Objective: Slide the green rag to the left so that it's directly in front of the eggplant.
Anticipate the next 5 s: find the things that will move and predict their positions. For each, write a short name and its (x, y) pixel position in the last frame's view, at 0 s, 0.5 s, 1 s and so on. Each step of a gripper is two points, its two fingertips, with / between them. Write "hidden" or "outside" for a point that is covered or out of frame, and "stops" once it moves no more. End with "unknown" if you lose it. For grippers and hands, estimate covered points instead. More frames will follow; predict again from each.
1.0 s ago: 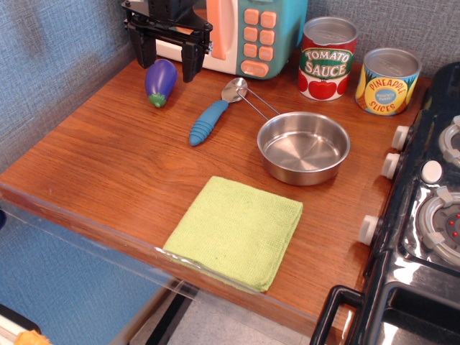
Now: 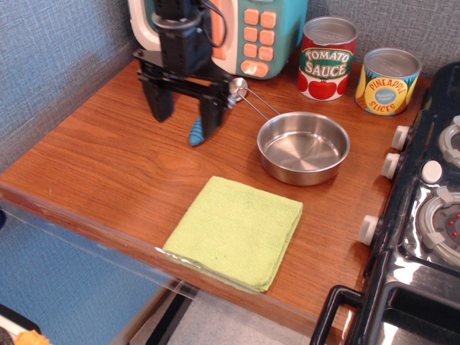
green rag: (234, 231) (234, 231) (234, 231) (234, 231) (234, 231) (234, 231) (224, 213) (131, 188) (88, 172) stops
black robot gripper: (162, 120)/(209, 137) (191, 167)/(239, 191) (213, 196)/(264, 221) (203, 215)/(251, 236) (201, 219)/(249, 239) (202, 219)/(249, 239) (195, 196)/(236, 220) (109, 170)/(143, 194) (66, 156)/(99, 175) (74, 137)/(108, 155) (70, 128)/(108, 145)

